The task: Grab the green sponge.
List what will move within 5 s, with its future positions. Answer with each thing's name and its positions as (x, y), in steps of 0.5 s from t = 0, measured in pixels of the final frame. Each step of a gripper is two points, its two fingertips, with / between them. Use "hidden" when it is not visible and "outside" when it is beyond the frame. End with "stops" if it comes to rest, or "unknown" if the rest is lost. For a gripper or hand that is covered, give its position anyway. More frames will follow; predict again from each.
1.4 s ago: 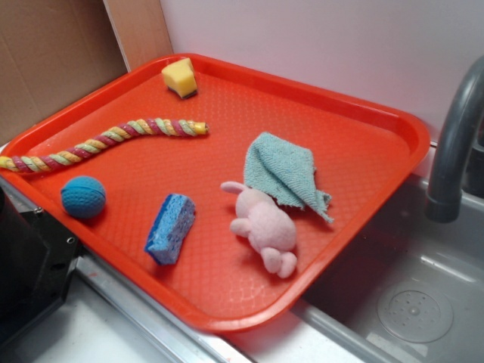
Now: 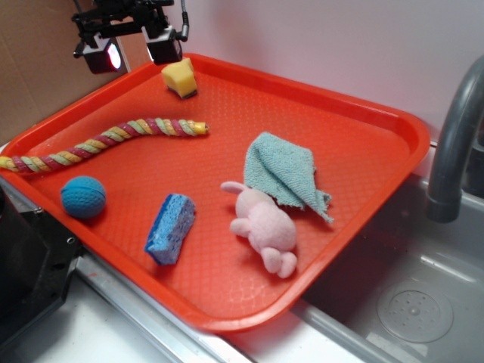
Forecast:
yellow sponge with dark green pad: (180, 78) (180, 78) (180, 78) (180, 78) (180, 78) (180, 78) (180, 78) (179, 79) (176, 85) (135, 43) hidden
robot's right gripper: (115, 70)/(164, 61) (111, 67)/(159, 57) (118, 67)/(166, 54) (134, 85)/(180, 68) (138, 83)/(184, 66) (148, 81)/(193, 64) (166, 87)/(210, 72) (167, 95)/(209, 82) (176, 93)/(202, 86) (145, 55)/(172, 49) outside

